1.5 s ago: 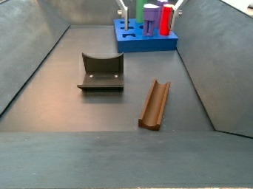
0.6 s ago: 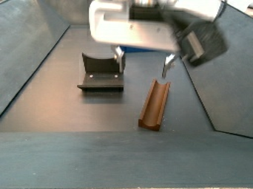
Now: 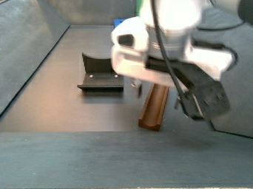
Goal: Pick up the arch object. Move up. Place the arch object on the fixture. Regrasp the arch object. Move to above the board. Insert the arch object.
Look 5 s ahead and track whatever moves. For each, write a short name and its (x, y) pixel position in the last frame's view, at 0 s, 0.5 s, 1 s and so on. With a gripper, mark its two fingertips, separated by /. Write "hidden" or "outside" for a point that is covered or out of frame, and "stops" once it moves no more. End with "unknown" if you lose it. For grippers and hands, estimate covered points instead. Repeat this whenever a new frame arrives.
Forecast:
brown arch object: (155, 105) (159, 105) (163, 105) (166, 103) (167, 94) (169, 80) (173, 64) (171, 42) (160, 23) (145, 17) (129, 16)
gripper: (141, 97)/(174, 106) (156, 107)/(170, 111) (156, 107)/(171, 111) (158, 104)/(172, 108) (158, 98)/(173, 102) (160, 86)/(177, 90) (164, 68)/(182, 72) (168, 45)/(189, 48) (147, 26)/(166, 27) (134, 18)/(152, 18) (126, 16)/(144, 16)

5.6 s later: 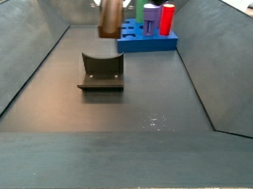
brown arch object: (111, 16) (100, 18) (101, 32) (102, 54) (102, 60) stops
gripper: (103, 19)/(119, 20) (92, 17)/(107, 18) (95, 33)/(109, 32) (96, 59)/(109, 58) (96, 64)/(108, 64) (87, 59)/(115, 58) (82, 37)/(113, 37) (79, 13)/(112, 11) outside stops

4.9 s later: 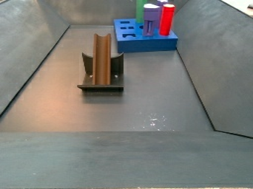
gripper: outside outside outside outside outside outside outside outside outside outside (89, 20)/(120, 17)

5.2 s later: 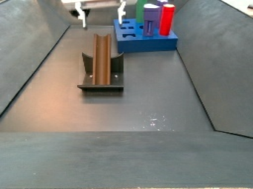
brown arch object: (102, 60) (102, 60) (101, 50) (98, 31) (95, 13) (91, 3) hidden hidden hidden hidden hidden
gripper: (89, 29)/(119, 27) (90, 47)/(118, 44) (95, 38)/(108, 37) (91, 16)/(105, 14) outside outside outside outside outside outside outside

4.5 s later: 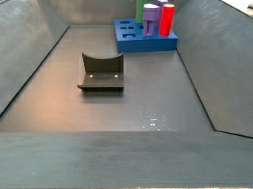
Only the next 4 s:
brown arch object: hidden hidden hidden hidden (132, 2) (126, 4) (126, 9) (128, 15) (130, 22)
gripper: outside outside outside outside outside outside outside (122, 7)/(132, 5) (124, 15)/(134, 14)

